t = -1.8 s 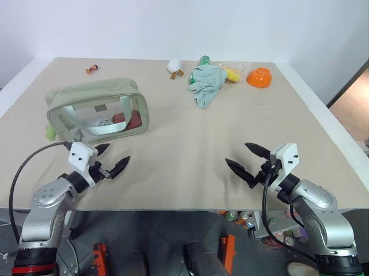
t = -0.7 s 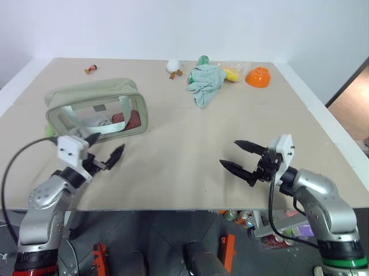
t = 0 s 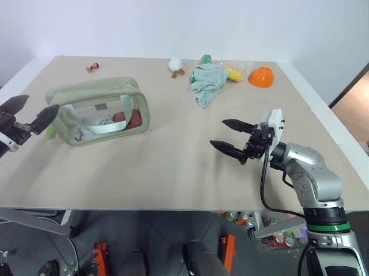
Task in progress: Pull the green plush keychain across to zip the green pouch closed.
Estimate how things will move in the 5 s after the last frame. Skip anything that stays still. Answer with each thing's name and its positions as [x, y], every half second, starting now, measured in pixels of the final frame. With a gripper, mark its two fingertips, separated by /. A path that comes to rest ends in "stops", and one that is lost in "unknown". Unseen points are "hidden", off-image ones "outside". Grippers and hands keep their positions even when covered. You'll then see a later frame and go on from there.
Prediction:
green pouch with clear window: [97, 111] [101, 109] [105, 110] [112, 108] [133, 109] [162, 119] [186, 131] stops
green plush keychain: [51, 132] [55, 130] [59, 130] [66, 128] [84, 128] [110, 134] [131, 143] [130, 143] [131, 143] [132, 139] [131, 138]
left gripper: [29, 95]/[59, 105] [55, 101]/[81, 113] [65, 105]/[77, 110] [76, 104]/[80, 106] [98, 105]/[101, 107] [127, 113]/[131, 115] [149, 123]/[153, 127] [145, 123]/[152, 132] [128, 114]/[143, 129] [112, 120]/[131, 131] [121, 131]/[138, 142]
right gripper: [221, 121]/[209, 141] [220, 122]/[207, 144] [221, 121]/[208, 143] [222, 120]/[209, 143] [223, 121]/[209, 143] [227, 121]/[213, 143] [237, 119]/[222, 140] [238, 113]/[223, 135] [231, 113]/[220, 129] [229, 118]/[223, 125] [228, 120]/[222, 124]

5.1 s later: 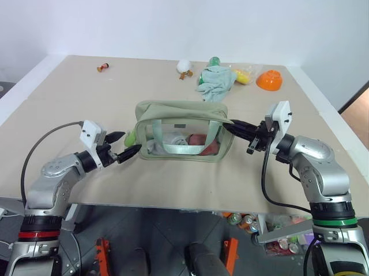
green plush keychain: [130, 139] [133, 137] [129, 135] [129, 126] [139, 83] [173, 86] [178, 94] [169, 91] [159, 94] stops
left gripper: [126, 133]/[142, 145] [133, 136]/[140, 141] [127, 132]/[133, 137] [125, 127]/[128, 130] [133, 77]/[136, 81] [170, 76]/[173, 81] [175, 89]/[178, 96] [164, 79]/[173, 105] [155, 79]/[167, 110] [130, 90]/[147, 113] [133, 106]/[151, 122]

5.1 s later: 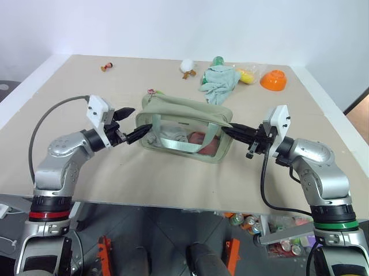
green pouch with clear window: [184, 128] [185, 128] [188, 130] [192, 132] [199, 135] [203, 136] [203, 136] [203, 137] [204, 138] stops
green plush keychain: [157, 95] [157, 95] [156, 100] [156, 105] [161, 114] [163, 117] [163, 116] [163, 118] [164, 122] [165, 126] [167, 127]
left gripper: [135, 109]/[153, 125] [147, 112]/[151, 115] [149, 117]/[154, 120] [152, 123]/[157, 126] [162, 134]/[166, 137] [167, 135]/[170, 138] [167, 135]/[171, 138] stops
right gripper: [227, 123]/[221, 128] [227, 124]/[222, 129] [237, 115]/[226, 130] [243, 90]/[227, 111] [207, 66]/[190, 87] [172, 87]/[164, 113] [180, 75]/[169, 98] [175, 81]/[167, 108] [173, 89]/[171, 115] [171, 98]/[174, 123] [170, 105]/[177, 126]

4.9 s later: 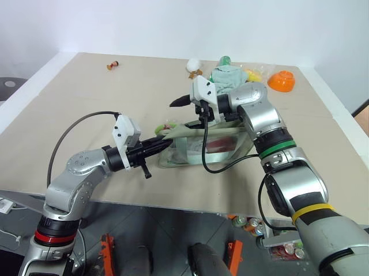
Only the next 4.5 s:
green pouch with clear window: [205, 141] [205, 139] [205, 138] [206, 136] [205, 133] [205, 130] [206, 129] [209, 135] [209, 140] [209, 140]
green plush keychain: [166, 129] [169, 118] [171, 107] [176, 97] [212, 95] [248, 93] [275, 99] [284, 118] [282, 145] [284, 141]
left gripper: [170, 137]/[174, 140] [169, 135]/[173, 138] [168, 133]/[171, 136] [167, 131]/[171, 133] [165, 128]/[169, 131] stops
right gripper: [169, 106]/[176, 128] [173, 101]/[178, 118] [178, 97]/[179, 108] [185, 92]/[184, 98] [221, 92]/[219, 97] [257, 92]/[254, 96] [283, 99]/[280, 104] [292, 120]/[289, 124] [290, 149]/[286, 152] [291, 147]/[287, 149]

